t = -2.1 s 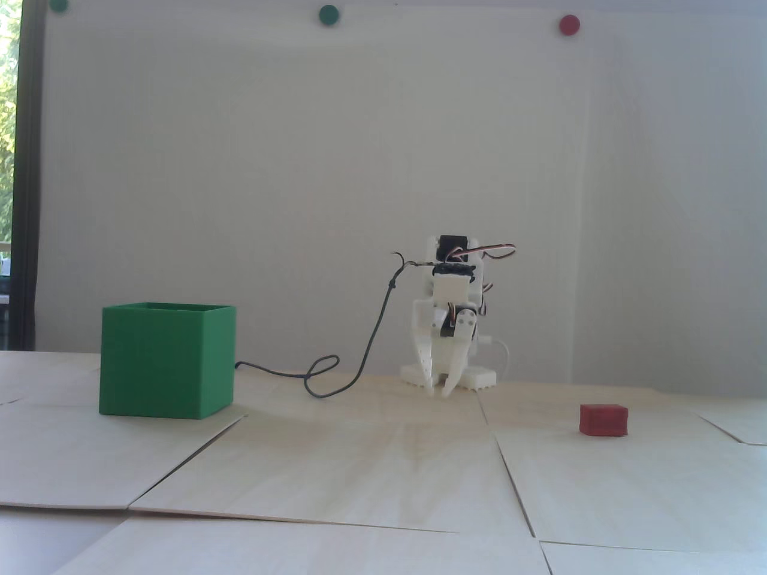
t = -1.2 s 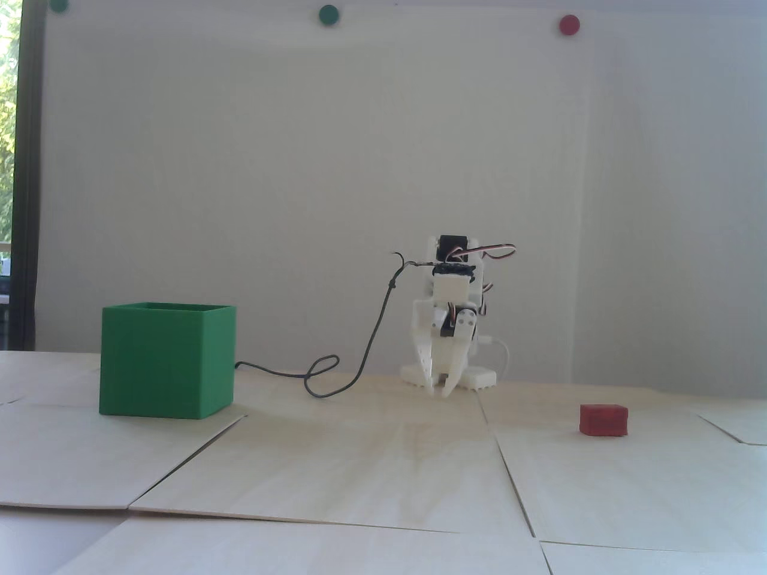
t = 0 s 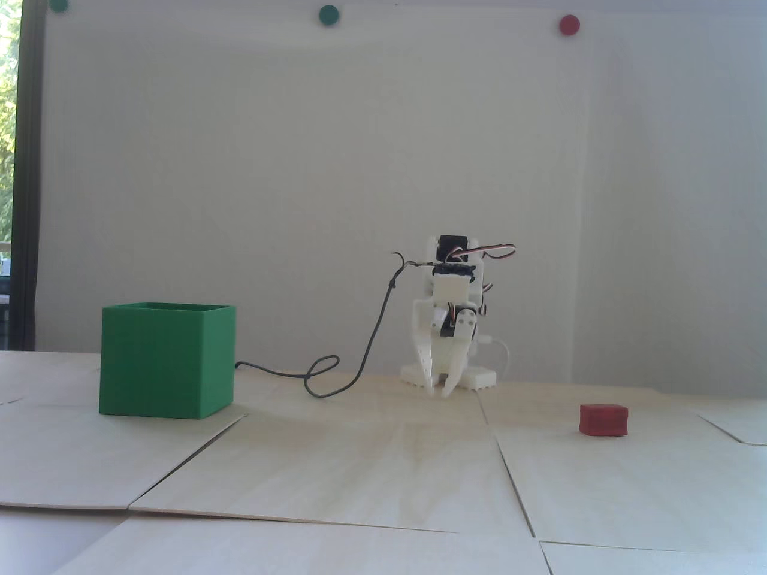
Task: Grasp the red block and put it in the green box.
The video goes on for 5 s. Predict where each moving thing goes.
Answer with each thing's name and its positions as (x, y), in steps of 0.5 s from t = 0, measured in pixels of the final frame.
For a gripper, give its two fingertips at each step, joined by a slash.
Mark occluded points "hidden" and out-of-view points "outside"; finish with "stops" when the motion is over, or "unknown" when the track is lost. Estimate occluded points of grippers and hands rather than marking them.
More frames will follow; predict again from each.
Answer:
gripper: (439, 387)/(439, 387) (439, 387)/(439, 387) (481, 389)/(481, 389) (520, 363)/(520, 363) (558, 310)/(558, 310) (591, 355)/(591, 355) (624, 362)/(624, 362) (639, 376)/(640, 376) (652, 385)/(660, 384) (617, 411)/(633, 411) (580, 404)/(619, 409)

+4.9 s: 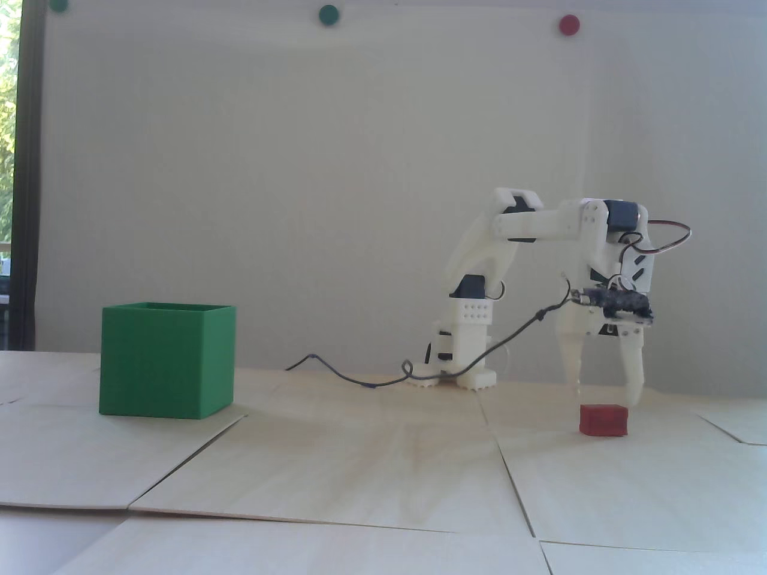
gripper: (584, 406)/(613, 409) (587, 394)/(634, 399) (556, 393)/(605, 397) (560, 398)/(612, 398) (581, 398)/(633, 398) (626, 424)/(673, 424) (584, 433)/(635, 435) (574, 418)/(625, 421) (552, 418)/(604, 421) (578, 412)/(625, 416) (568, 418)/(616, 422)

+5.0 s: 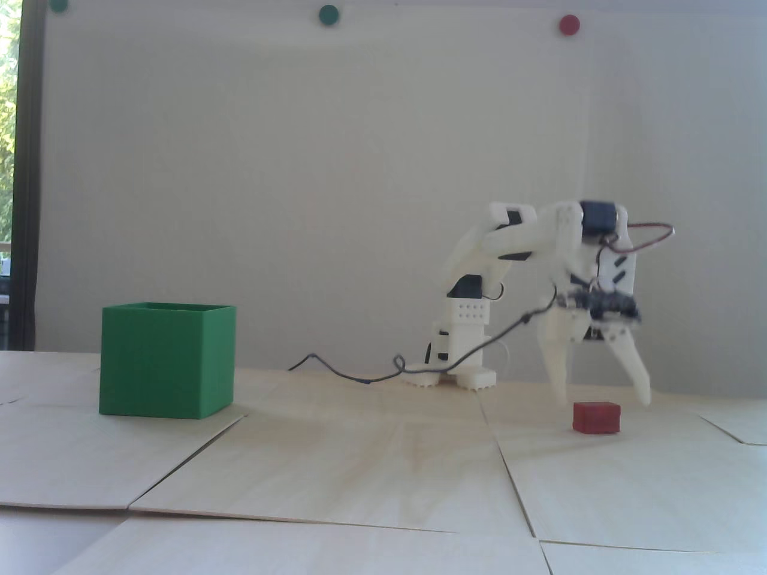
red block: (597, 418) (596, 418) (580, 414) (457, 295) (343, 212) (260, 198) (179, 143) (186, 165) (192, 180) (193, 168) hidden
gripper: (568, 418)/(616, 422) (562, 433)/(602, 437) (557, 431)/(577, 432) (410, 265)/(428, 263) (329, 225)/(338, 224) (243, 198)/(247, 194) (166, 138)/(172, 129) (167, 180)/(173, 173) (180, 171)/(189, 164) (178, 160)/(200, 143) (192, 193)/(194, 192)

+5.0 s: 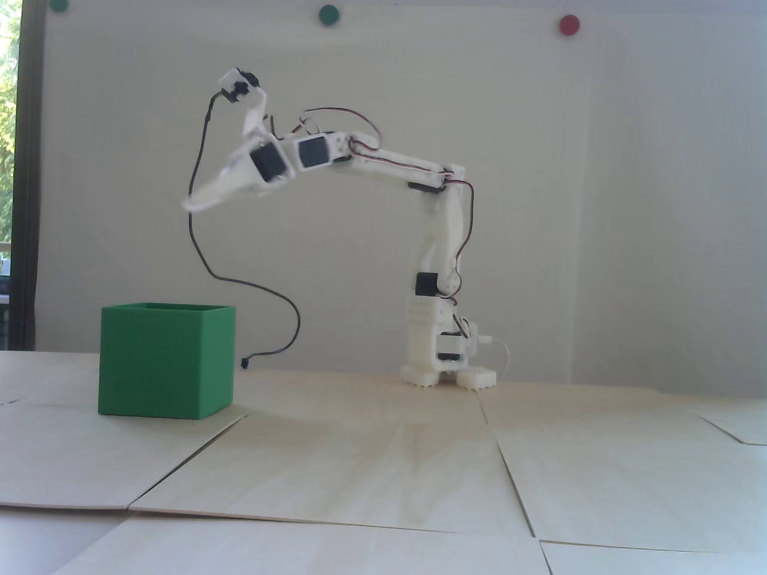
gripper: (192, 193)/(194, 192) (361, 275)/(361, 275) (443, 297)/(443, 297) (479, 368)/(480, 368) (467, 390)/(467, 390) stops

